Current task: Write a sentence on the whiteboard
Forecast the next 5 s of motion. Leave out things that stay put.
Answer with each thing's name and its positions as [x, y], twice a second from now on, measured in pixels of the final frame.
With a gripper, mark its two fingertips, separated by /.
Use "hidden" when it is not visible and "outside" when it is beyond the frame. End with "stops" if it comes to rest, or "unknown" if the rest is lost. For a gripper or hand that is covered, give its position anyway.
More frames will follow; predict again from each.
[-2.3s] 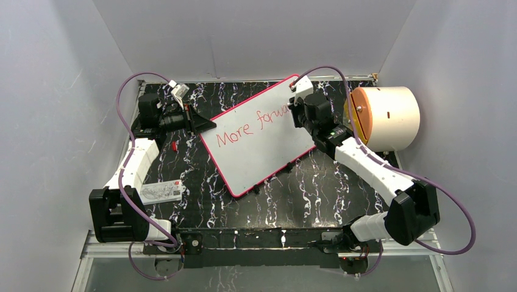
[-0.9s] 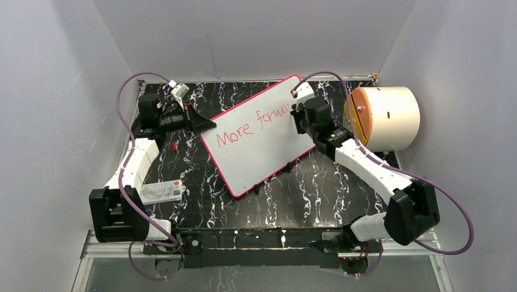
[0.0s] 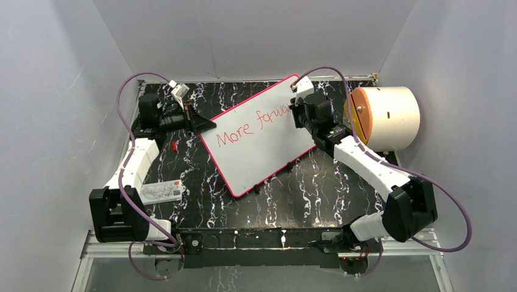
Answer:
robot's right gripper: [294, 111]/[296, 110] [295, 109]/[297, 109] [298, 108]/[300, 108] [302, 111]/[304, 110] [302, 109]/[304, 109] [302, 108]/[304, 107] [300, 106]/[302, 105] [299, 108]/[301, 107] [299, 113]/[301, 112] [303, 111]/[305, 110] [303, 106]/[305, 105]

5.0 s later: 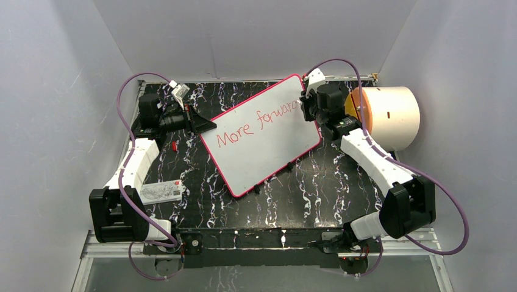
white marker with red tip: [305, 104] [303, 102] [302, 100] [303, 102] [305, 105] [307, 107] [308, 110] [292, 125] [277, 142] [269, 149] [264, 154]
robot's left gripper: [216, 125]/[217, 126] [216, 125]/[217, 126] [216, 125]/[217, 126] [216, 125]/[217, 126] [216, 125]/[217, 126] [216, 125]/[217, 126] [214, 121]/[218, 123] [207, 124]/[212, 125] [209, 141]/[213, 140] [213, 145]/[216, 144] [216, 147]/[217, 147]
robot's right gripper: [303, 105]/[305, 105] [300, 95]/[302, 94] [299, 99]/[301, 98] [300, 106]/[302, 105] [302, 111]/[303, 111] [305, 113]/[307, 112] [307, 110]/[309, 109] [291, 123]/[293, 122] [276, 144]/[278, 143] [267, 149]/[269, 148] [264, 153]/[266, 151]

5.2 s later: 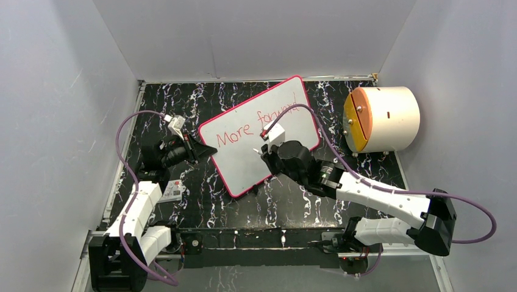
white marker with red tip: [263, 156] [255, 163] [247, 167] [244, 166] [240, 166] [241, 167] [242, 169] [245, 167] stops
robot's right gripper: [262, 155]/[264, 154] [256, 161]/[258, 160] [248, 162]/[250, 160] [247, 160]/[249, 159] [246, 160]/[248, 159] [250, 166]/[252, 165] [253, 171]/[254, 169] [253, 168]/[254, 167] [251, 165]/[253, 164] stops

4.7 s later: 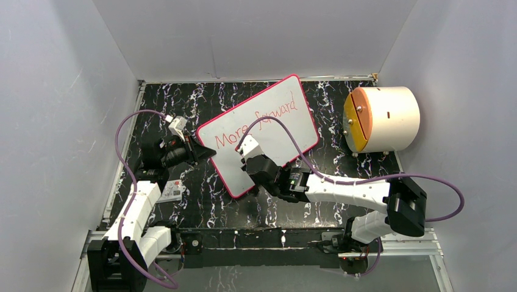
white marker with red tip: [245, 165] [246, 164] [248, 166] [248, 167] [252, 166] stops
robot's right gripper: [251, 164]/[253, 163] [254, 163]/[255, 162] [256, 166]/[258, 165] [254, 169]/[256, 168] [255, 169]/[257, 168] [261, 160]/[263, 159] [259, 160]/[261, 159] [258, 161]/[260, 160] stops

